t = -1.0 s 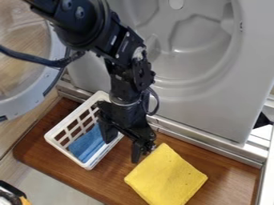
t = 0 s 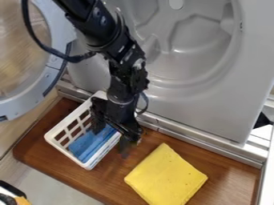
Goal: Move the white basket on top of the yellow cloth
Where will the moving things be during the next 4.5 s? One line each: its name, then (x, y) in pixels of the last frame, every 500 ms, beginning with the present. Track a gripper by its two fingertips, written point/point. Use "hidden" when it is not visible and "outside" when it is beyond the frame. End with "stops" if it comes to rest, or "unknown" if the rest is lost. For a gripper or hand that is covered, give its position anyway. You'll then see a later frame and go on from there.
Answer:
white plastic basket: (92, 129) (92, 129) (91, 130) (94, 130) (108, 129) (168, 156) (192, 169) (200, 171) (195, 167) (194, 164)
blue cloth: (94, 140) (94, 140) (94, 141) (97, 142) (112, 143) (169, 170) (190, 186) (195, 185) (193, 181) (193, 178)
yellow cloth: (166, 178) (166, 178) (166, 178) (166, 178) (166, 178) (166, 178) (166, 178) (166, 178) (159, 178) (153, 177)
black robot gripper: (96, 134)/(123, 154) (92, 142)/(116, 158) (94, 145)/(111, 157) (100, 144)/(108, 152) (111, 137)/(120, 146) (167, 163)/(175, 174) (191, 179)/(198, 191) (206, 188)/(214, 202) (205, 185)/(217, 197) (196, 171)/(223, 186)

